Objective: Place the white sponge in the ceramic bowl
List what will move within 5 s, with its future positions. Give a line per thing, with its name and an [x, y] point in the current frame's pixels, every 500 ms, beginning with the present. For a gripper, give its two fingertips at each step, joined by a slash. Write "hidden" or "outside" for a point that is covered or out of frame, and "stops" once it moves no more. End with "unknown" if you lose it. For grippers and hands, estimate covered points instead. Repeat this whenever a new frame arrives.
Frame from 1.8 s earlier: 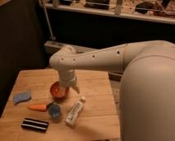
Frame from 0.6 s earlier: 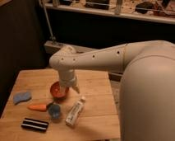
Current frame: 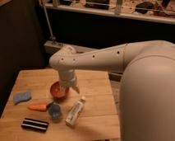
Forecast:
robot's right gripper: [61, 92]/[79, 90] [59, 93]/[76, 88] [54, 95]/[68, 84] [41, 92]/[51, 77] [28, 87]/[34, 73] [24, 84]/[27, 71] [24, 88]/[25, 76] [24, 95]/[25, 83] [20, 105]/[21, 92] [14, 107]/[13, 94] [13, 106]/[13, 93]

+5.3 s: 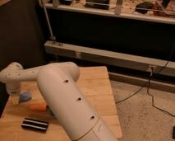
pale blue sponge: [22, 98] [22, 98] [22, 98] [22, 96] [20, 93] [22, 87] [28, 78] [37, 75] [46, 75] [54, 78] [60, 82]
robot's right gripper: [13, 104]/[13, 91] [14, 103]/[14, 90] [17, 103]/[17, 90] [18, 102]/[18, 93] [16, 94]/[15, 93] [18, 83]/[18, 82] [27, 74]/[28, 73] [37, 72]/[37, 71] [45, 72]/[45, 71] [53, 75]/[53, 74] [58, 80]/[58, 79]

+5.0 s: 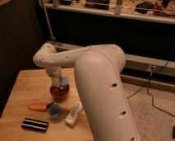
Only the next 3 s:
pale blue sponge: [60, 82] [61, 85] [60, 87] [59, 89] hidden [59, 90] [59, 90]
robot's right gripper: [58, 80]/[58, 79] [59, 83]/[59, 82] [59, 90]/[60, 79] [55, 96]/[57, 79] [55, 95]/[56, 79] [51, 89]/[55, 73] [51, 79]/[58, 64]

